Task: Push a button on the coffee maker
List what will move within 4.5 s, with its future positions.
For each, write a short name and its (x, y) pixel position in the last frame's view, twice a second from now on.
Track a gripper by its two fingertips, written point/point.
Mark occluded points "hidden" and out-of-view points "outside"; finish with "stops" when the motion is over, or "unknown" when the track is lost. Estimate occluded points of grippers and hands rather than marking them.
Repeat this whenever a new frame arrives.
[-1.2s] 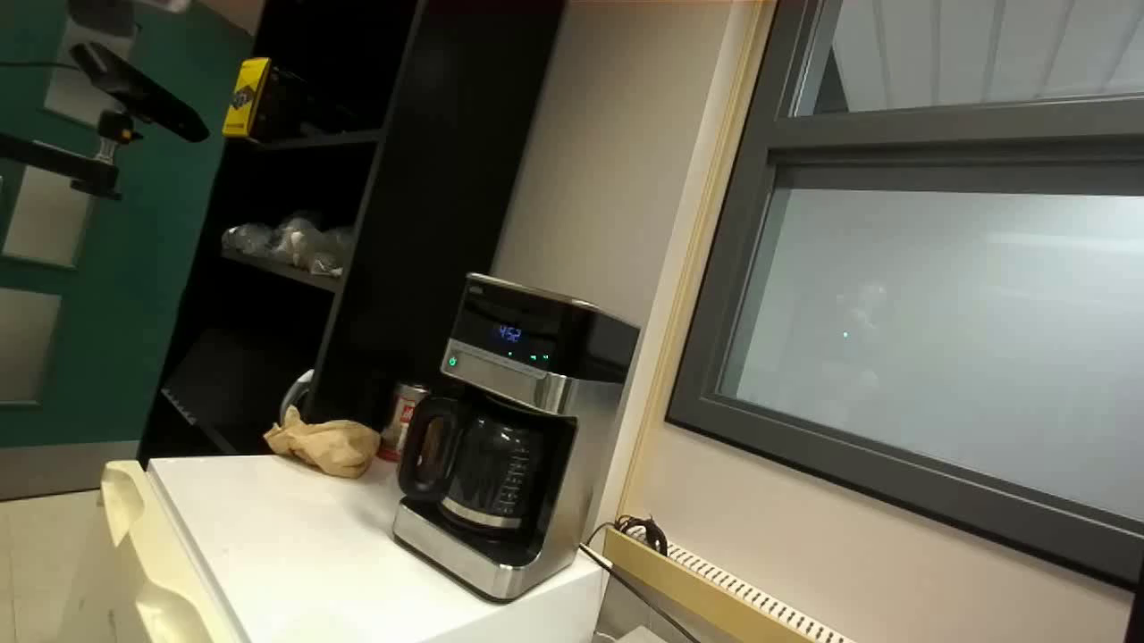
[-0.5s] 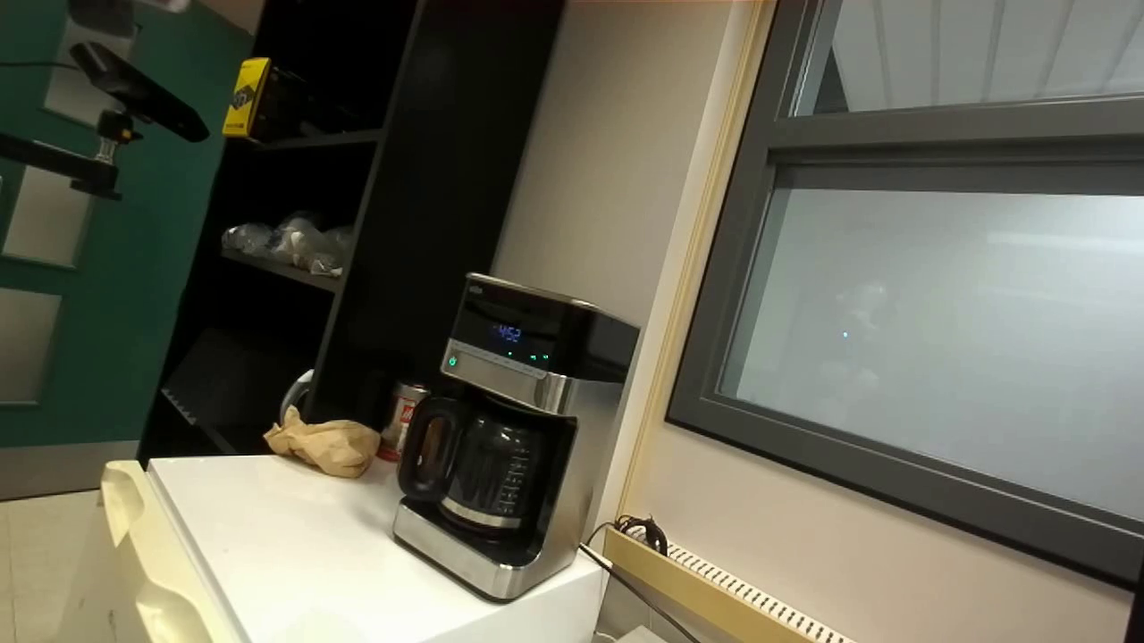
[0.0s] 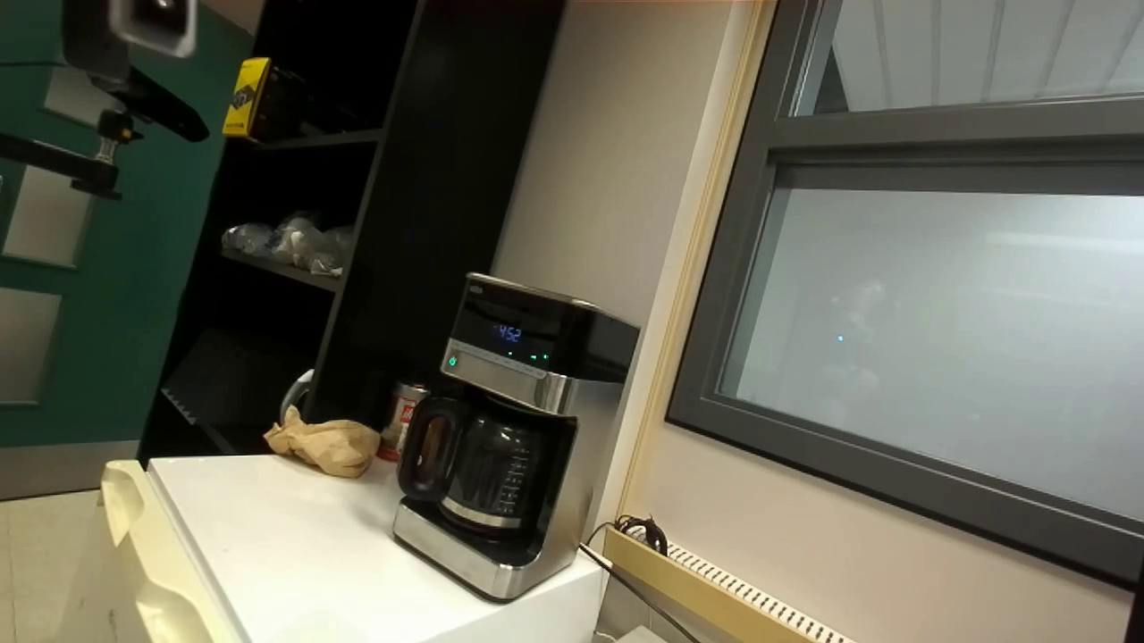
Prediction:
black robot gripper: (97, 75)/(157, 50) (211, 188)/(315, 164) (370, 269)/(419, 257) (449, 304)/(463, 298) (484, 332)/(495, 327) (497, 349)/(507, 343) (509, 365)/(520, 359) (519, 380)/(530, 373) (507, 380)/(518, 374) (500, 380)/(511, 375)

